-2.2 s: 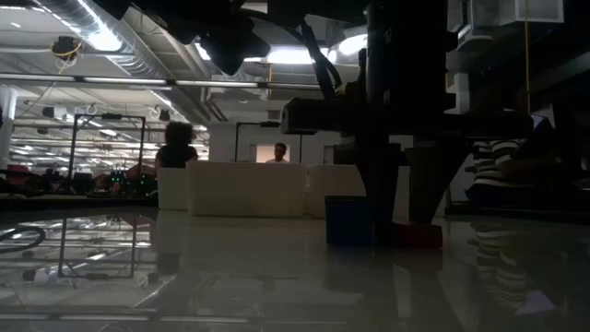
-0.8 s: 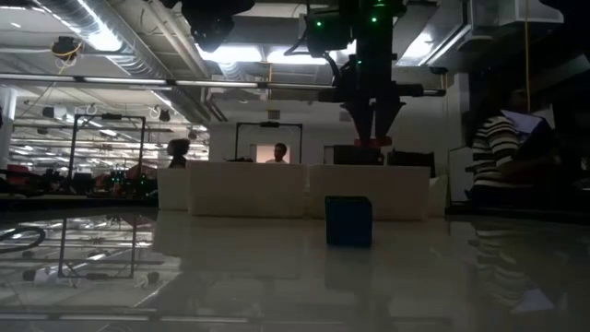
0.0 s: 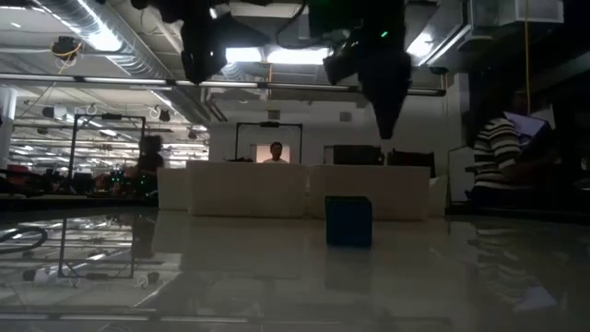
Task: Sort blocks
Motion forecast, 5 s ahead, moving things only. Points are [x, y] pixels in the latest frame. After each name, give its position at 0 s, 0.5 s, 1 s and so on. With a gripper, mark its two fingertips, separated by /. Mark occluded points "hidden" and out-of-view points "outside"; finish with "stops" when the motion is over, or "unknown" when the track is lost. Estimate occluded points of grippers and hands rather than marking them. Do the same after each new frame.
green block: hidden hidden hidden hidden hidden hidden hidden [333, 219] [335, 219] [329, 188] [314, 136]
robot's left gripper: [265, 37]/[265, 3] [286, 110]/[301, 75] [277, 184]/[298, 155] [280, 185]/[301, 156] [277, 185]/[298, 156] [256, 179]/[273, 150] [242, 148]/[253, 126] [244, 146]/[255, 124] [245, 145]/[255, 123] [253, 134]/[263, 111] [264, 28]/[269, 3]
robot's right gripper: [384, 139]/[383, 139] [391, 134]/[374, 134] [406, 174]/[379, 173] [363, 176]/[345, 176] [384, 176]/[341, 171] [373, 166]/[321, 156] [364, 214]/[312, 197] [362, 221]/[314, 207] [358, 224]/[319, 213] [357, 205]/[329, 200] [317, 131]/[297, 129]

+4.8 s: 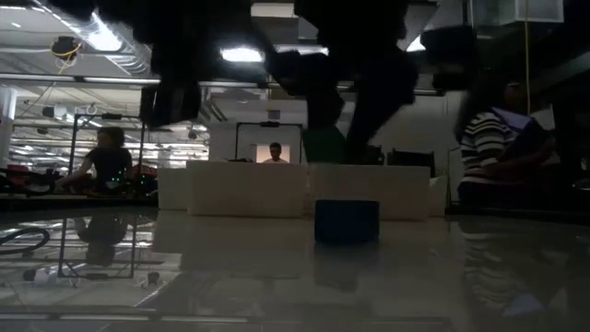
green block: [324, 148] [299, 118] [287, 110] [292, 125] hidden hidden hidden hidden hidden hidden hidden
robot's left gripper: [264, 83]/[272, 59] outside outside outside outside outside outside outside outside [160, 8]/[156, 1] [160, 8]/[156, 0]
robot's right gripper: [339, 160]/[315, 157] [289, 101]/[280, 99] [285, 117]/[286, 113] [292, 133]/[297, 129] [296, 122]/[308, 125] [273, 84]/[296, 102] [301, 77]/[337, 89] [301, 101]/[350, 111] [311, 165]/[366, 171] [334, 186]/[388, 188] [337, 215]/[392, 216]

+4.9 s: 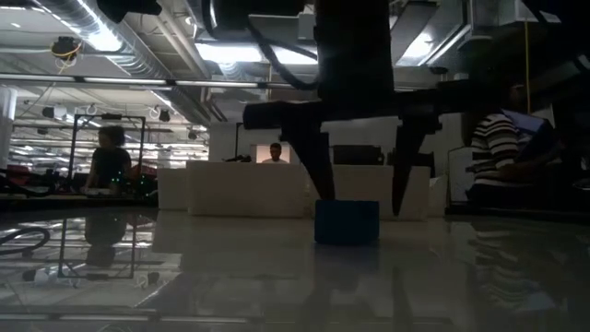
blue block: [347, 222] [347, 222] [334, 170] [322, 117] [342, 113] [369, 122] [385, 126] hidden hidden hidden hidden
robot's left gripper: [160, 8]/[156, 0] [160, 8]/[156, 0] [160, 8]/[156, 0] [160, 3]/outside outside outside outside outside outside outside [191, 7]/outside
robot's right gripper: [337, 211]/[392, 212] [339, 229]/[392, 231] [333, 230]/[359, 233] [310, 142]/[332, 142] [318, 94]/[332, 95] [351, 110]/[359, 110] [390, 152]/[395, 149] [401, 163]/[405, 158] [400, 163]/[406, 156] [398, 162]/[405, 154] [365, 83]/[374, 83]

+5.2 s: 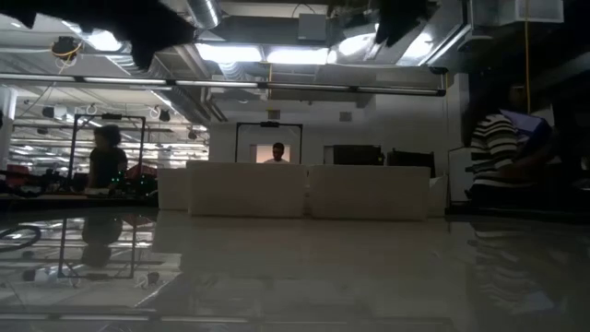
robot's left gripper: [197, 35]/[196, 27] [175, 63]/[175, 57] [150, 66]/[149, 60] [165, 85]/[163, 77] [164, 92]/[163, 85] [164, 105]/[163, 99] stops
robot's right gripper: [375, 48]/[385, 50] [411, 12]/[419, 19] [422, 33]/[431, 43] [429, 28]/[434, 49] [470, 19]/[471, 43] [492, 24]/[491, 47] [468, 60]/[469, 82] [462, 69]/[457, 96] [469, 63]/[458, 88] [493, 66]/[470, 90] [493, 71]/[469, 90]

